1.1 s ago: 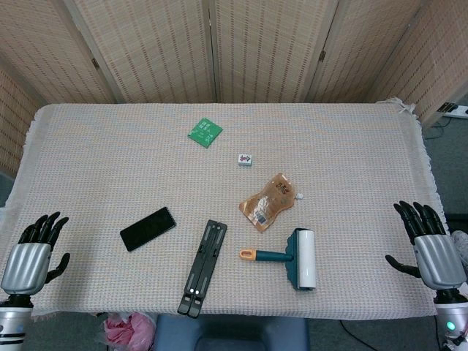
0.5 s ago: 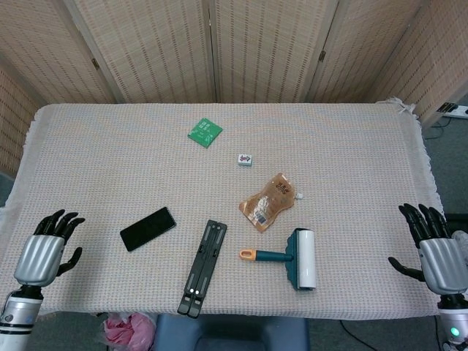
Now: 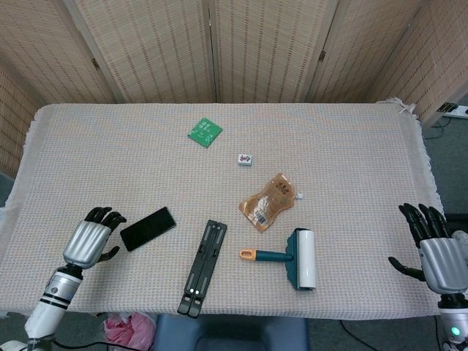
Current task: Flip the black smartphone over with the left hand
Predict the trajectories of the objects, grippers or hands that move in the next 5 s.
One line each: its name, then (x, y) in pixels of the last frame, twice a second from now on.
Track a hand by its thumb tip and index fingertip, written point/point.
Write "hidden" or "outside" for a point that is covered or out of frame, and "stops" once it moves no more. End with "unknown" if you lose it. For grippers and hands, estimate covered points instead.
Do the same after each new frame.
black smartphone with blue back: (148, 229) (148, 229) (147, 228) (147, 226) (146, 223) (146, 223) (146, 223) (146, 223) (146, 220) (145, 212) (143, 201)
left robot hand: (118, 247)/(126, 220) (132, 250)/(142, 222) (136, 249)/(145, 221) (135, 245)/(143, 217) (135, 240)/(144, 212) (140, 242)/(148, 214) (141, 237)/(149, 213) (142, 236)/(150, 212) (140, 231)/(144, 210) (135, 218)/(137, 207) (121, 195)/(127, 175)
right robot hand: (389, 258)/(399, 206) (390, 257)/(401, 206) (392, 258)/(402, 207) (392, 258)/(404, 207) (393, 259)/(405, 208) (396, 260)/(408, 208) (397, 260)/(409, 208) (398, 261)/(410, 209) (398, 261)/(411, 210) (399, 261)/(412, 210) (401, 261)/(416, 210)

